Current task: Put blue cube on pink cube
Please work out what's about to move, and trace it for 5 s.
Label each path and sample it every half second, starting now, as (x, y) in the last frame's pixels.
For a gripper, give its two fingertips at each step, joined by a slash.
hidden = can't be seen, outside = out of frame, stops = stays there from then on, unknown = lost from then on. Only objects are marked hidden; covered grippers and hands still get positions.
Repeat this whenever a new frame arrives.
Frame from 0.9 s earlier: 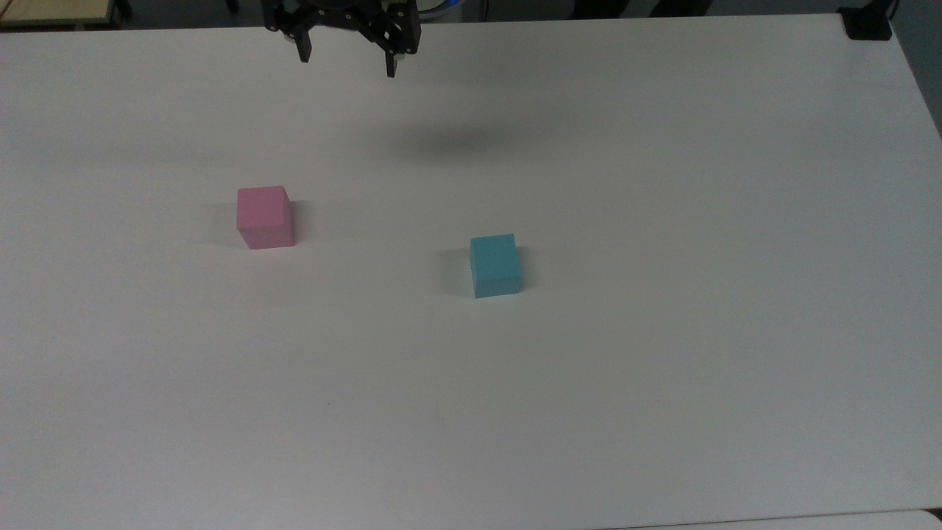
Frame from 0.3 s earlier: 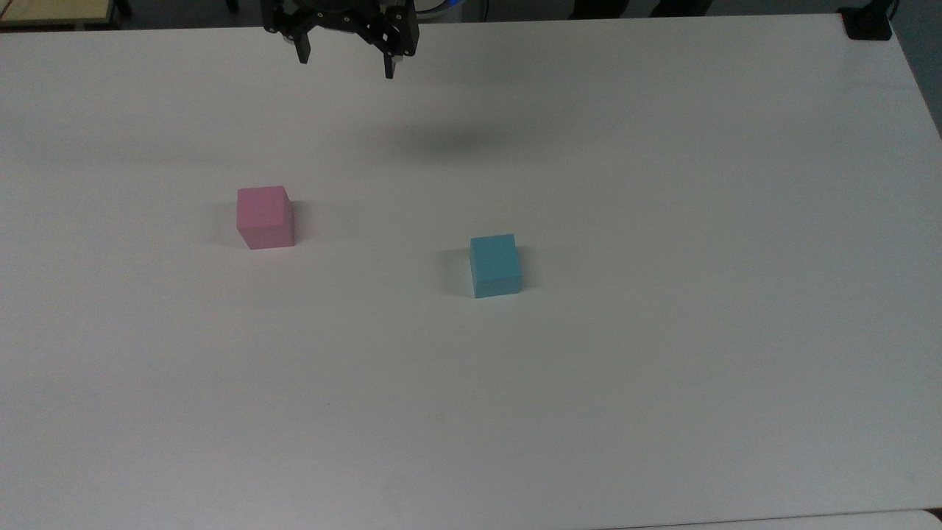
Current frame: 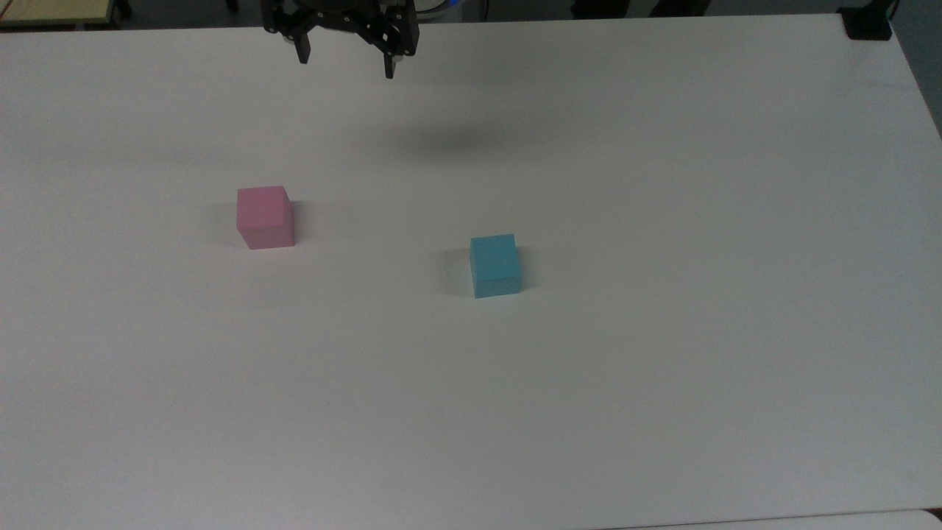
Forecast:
blue cube: (496, 265) (496, 265) (496, 265) (496, 265) (496, 265) (496, 265) (498, 270) (472, 225) (409, 187) (273, 177) (254, 181)
gripper: (308, 58)/(386, 71) (321, 84)/(399, 95) (395, 165)/(472, 168) (435, 236)/(508, 235) (466, 257)/(531, 253) (465, 261)/(524, 257) (477, 268)/(514, 266) (451, 219)/(494, 218) (384, 186)/(429, 186) (234, 167)/(280, 170) (231, 176)/(274, 176)

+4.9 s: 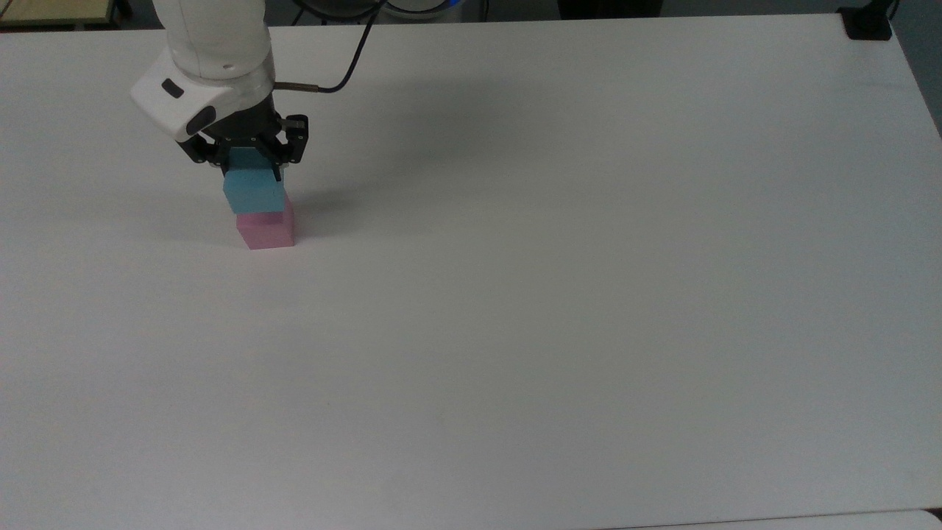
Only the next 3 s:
gripper: (230, 173)/(273, 174) (227, 181)/(268, 181) (230, 190)/(271, 191) (215, 187)/(285, 188) (206, 167)/(280, 180) (348, 106)/(427, 111) (381, 53)/(463, 53)

